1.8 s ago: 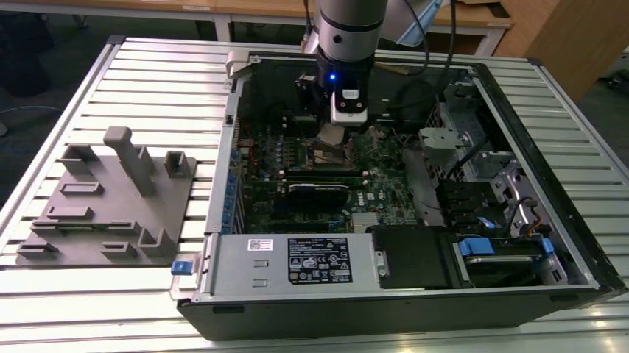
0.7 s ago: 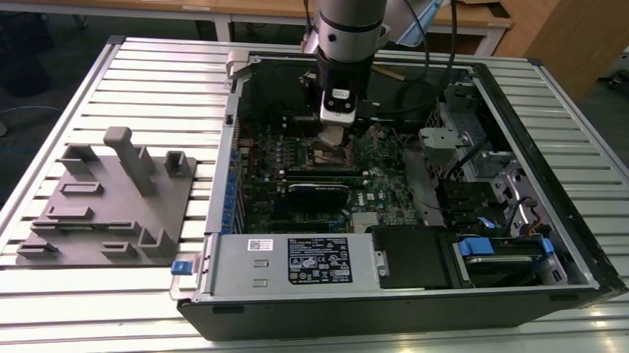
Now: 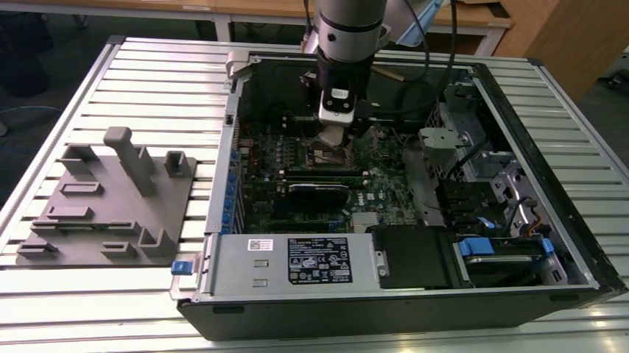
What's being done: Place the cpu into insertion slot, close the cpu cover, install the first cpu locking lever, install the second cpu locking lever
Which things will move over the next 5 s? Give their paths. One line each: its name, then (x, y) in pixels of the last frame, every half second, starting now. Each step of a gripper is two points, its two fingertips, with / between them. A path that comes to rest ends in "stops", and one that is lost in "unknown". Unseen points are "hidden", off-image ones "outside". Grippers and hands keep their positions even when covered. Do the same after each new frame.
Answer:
gripper: (344, 145)/(324, 132) (344, 145)/(325, 132) (344, 147)/(326, 132) (344, 148)/(327, 132) (343, 149)/(329, 132) (343, 150)/(330, 133) (342, 151)/(332, 133) (342, 152)/(333, 134) stops

